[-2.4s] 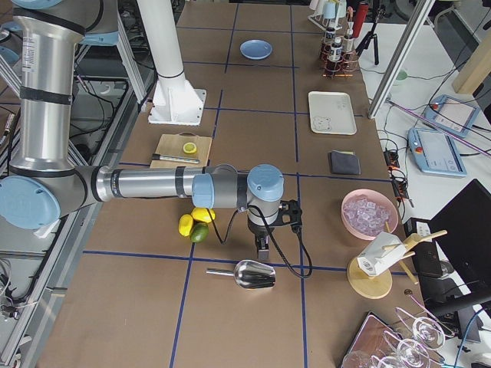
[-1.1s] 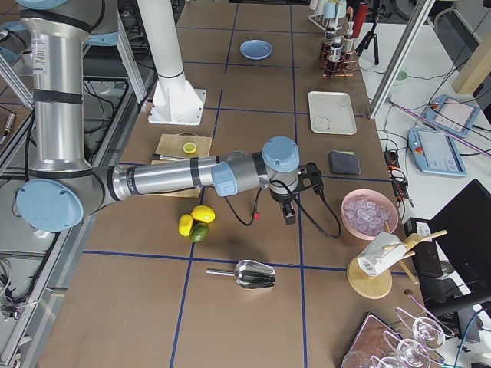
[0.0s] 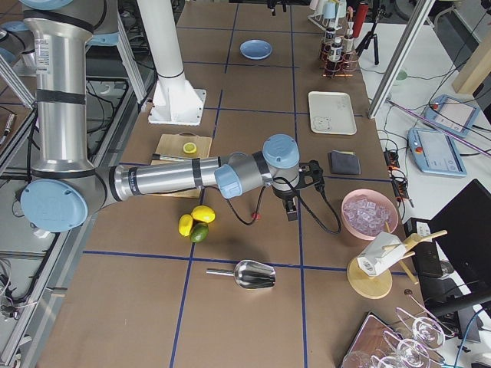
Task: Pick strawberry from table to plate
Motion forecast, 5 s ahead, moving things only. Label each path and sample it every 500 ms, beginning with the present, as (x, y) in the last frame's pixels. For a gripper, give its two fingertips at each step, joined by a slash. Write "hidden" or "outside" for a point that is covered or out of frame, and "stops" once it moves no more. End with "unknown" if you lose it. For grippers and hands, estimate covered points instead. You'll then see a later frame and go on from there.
blue plate: (255, 49) (255, 49) (255, 50) (255, 51) (264, 55) (267, 76) (265, 97) (262, 103) (259, 108) stops
robot's left gripper: (275, 22)/(266, 25) (265, 36)/(262, 39) (258, 44)/(256, 46) (257, 46)/(257, 47) (263, 49)/(262, 49) (272, 68)/(272, 68) (262, 96)/(262, 96) (261, 98)/(260, 99) (277, 66)/(272, 71) (290, 22)/(284, 29) (276, 5)/(272, 11)
robot's right gripper: (284, 191)/(290, 216) (283, 193)/(289, 217) (282, 193)/(288, 218) (282, 193)/(288, 218) (281, 193)/(287, 218) (281, 193)/(286, 218) (281, 194)/(286, 219) (281, 194)/(286, 218) (284, 178)/(292, 202) (281, 161)/(289, 182) (276, 155)/(284, 175)

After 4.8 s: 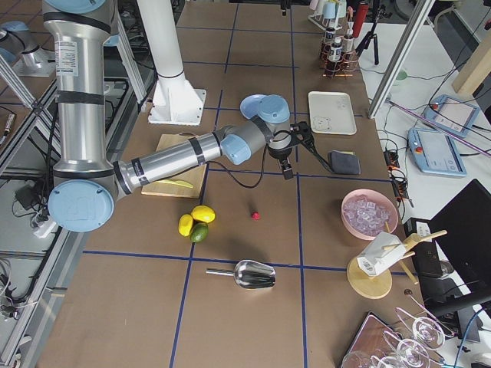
red strawberry: (255, 216) (255, 216) (255, 216) (255, 216) (255, 216) (261, 191) (269, 158) (276, 125) (268, 113) (259, 109) hidden
robot's left gripper: (281, 9)/(277, 16) outside/(267, 1) outside stops
robot's right gripper: (278, 156)/(286, 176) (275, 156)/(282, 176) (267, 176)/(273, 195) (260, 200)/(266, 219) (256, 207)/(260, 220) (259, 205)/(261, 211) (277, 152)/(279, 158) (276, 109)/(276, 113) (266, 104)/(266, 108) (260, 107)/(260, 110) (272, 99)/(273, 109)

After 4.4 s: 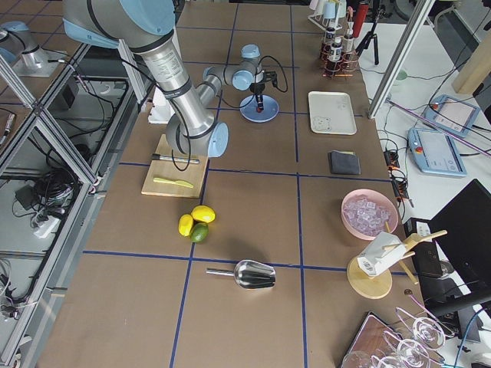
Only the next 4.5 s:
robot's right gripper: (260, 106)/(261, 109) (267, 103)/(268, 110) (290, 110)/(294, 124) (301, 166)/(311, 183) (290, 218)/(299, 240) (269, 239)/(273, 265) (264, 236)/(268, 262) stops

